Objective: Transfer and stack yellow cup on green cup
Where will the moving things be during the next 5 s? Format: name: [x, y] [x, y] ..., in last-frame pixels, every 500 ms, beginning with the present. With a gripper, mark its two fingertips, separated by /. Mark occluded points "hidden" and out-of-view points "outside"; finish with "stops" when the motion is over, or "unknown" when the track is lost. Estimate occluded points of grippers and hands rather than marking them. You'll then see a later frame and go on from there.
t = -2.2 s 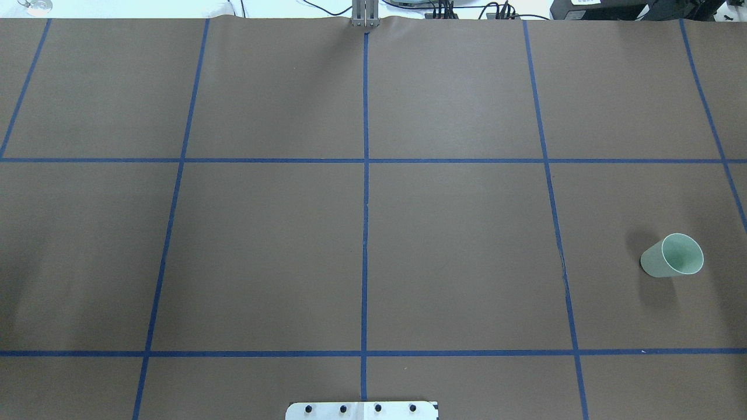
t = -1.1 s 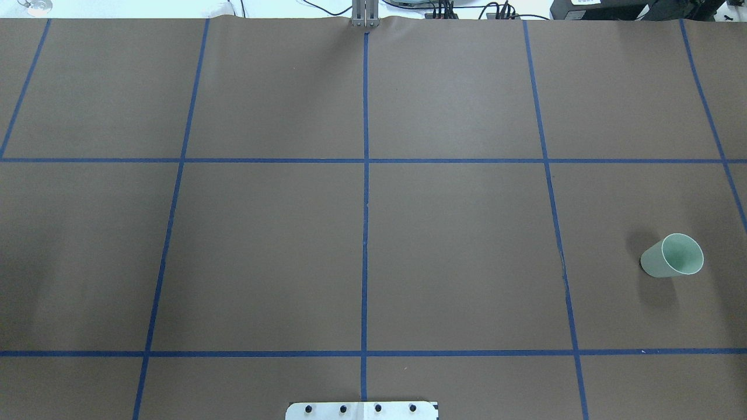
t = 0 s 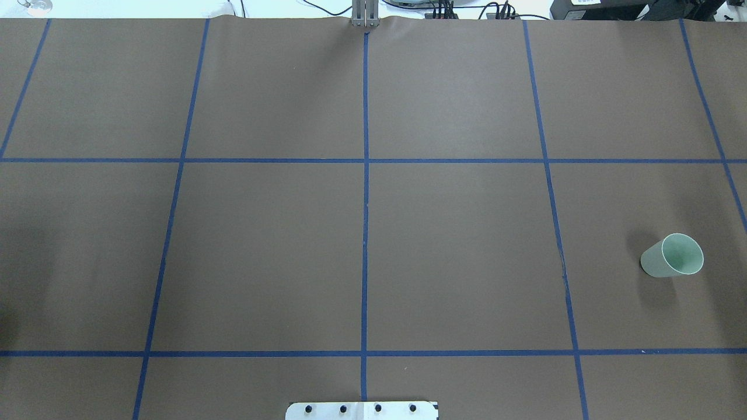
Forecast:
yellow cup: hidden hidden hidden hidden hidden hidden hidden [72, 128] [122, 131] [189, 137] [247, 149]
robot's left gripper: outside outside outside outside outside outside outside/[7, 141] [73, 123]/[74, 157] [152, 131]/[142, 167] [212, 130]/[204, 164] [278, 140]/[275, 175]
robot's right gripper: outside outside outside outside outside outside outside outside outside outside [703, 104]/[741, 107]

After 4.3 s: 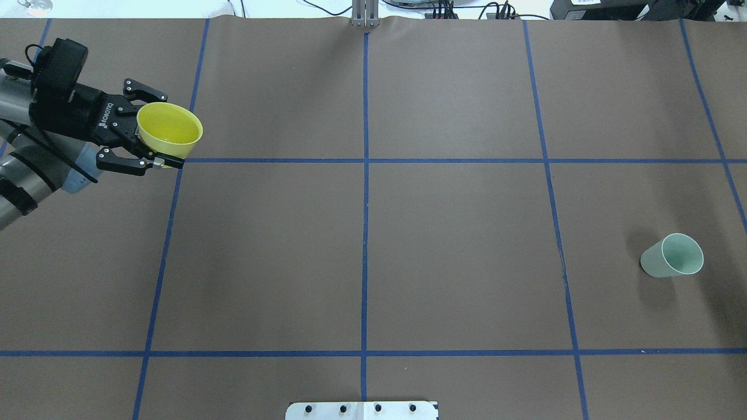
yellow cup: [170, 133] [228, 145] [286, 157] [327, 180] [339, 185] [348, 192] [351, 195] [351, 196] stops
robot's left gripper: [193, 130]/[183, 166] [259, 136]/[255, 171] [307, 147]/[305, 183] [344, 168]/[343, 206] [358, 171]/[359, 210] [366, 179]/[368, 217] [368, 180]/[370, 218] [368, 183]/[370, 221] stops
robot's right gripper: outside [738, 112]/outside [612, 97]/[651, 105] [491, 104]/[535, 119] [390, 132]/[440, 150] [348, 157]/[401, 172] [354, 173]/[405, 186] [353, 177]/[405, 188] [357, 188]/[409, 196] [357, 204]/[409, 208] [353, 209]/[401, 212]

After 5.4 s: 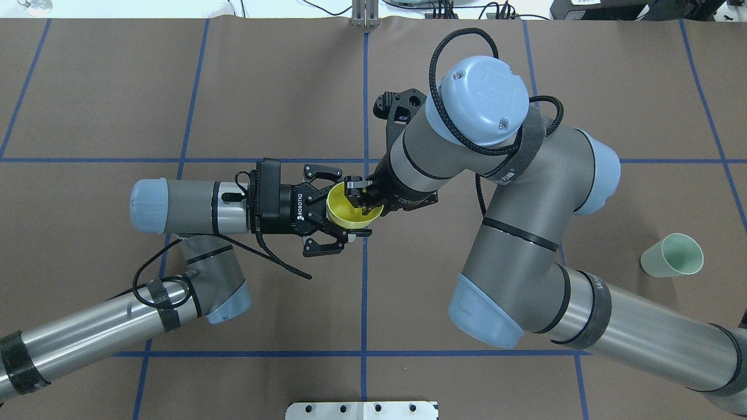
yellow cup: [355, 205] [368, 200] [384, 191] [429, 149] [518, 90] [564, 75] [586, 76] [625, 90] [651, 112] [671, 131] [692, 156]
robot's left gripper: [372, 193]/[373, 231] [367, 188]/[370, 238] [365, 180]/[370, 232] [361, 166]/[369, 217] [349, 139]/[363, 186] [297, 73]/[318, 115] [206, 41]/[231, 78] [69, 43]/[101, 71] outside outside outside
robot's right gripper: [363, 210]/[383, 212] [379, 205]/[382, 206] [401, 195]/[403, 195] [456, 146]/[458, 147] [538, 94]/[541, 95] [584, 79]/[587, 80] [612, 80]/[615, 81] [645, 92]/[648, 92] [671, 113]/[674, 113] [690, 130]/[692, 130] [712, 153]/[714, 153]

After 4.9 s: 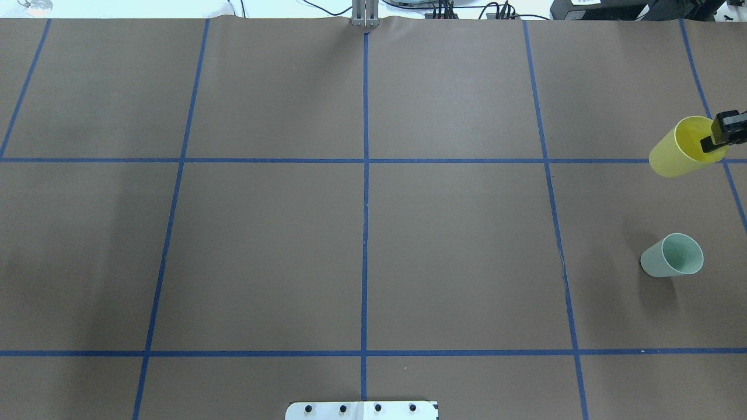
yellow cup: [686, 147] [710, 184] [733, 225] [736, 240] [722, 242] [709, 243] [689, 251] [682, 253] stops
robot's right gripper: [706, 146]/[708, 146] [732, 182]/[734, 182] outside outside [732, 242]/[734, 242] [727, 244]/[729, 244] [726, 245]/[729, 245] [711, 243]/[740, 240] [712, 230]/outside outside outside

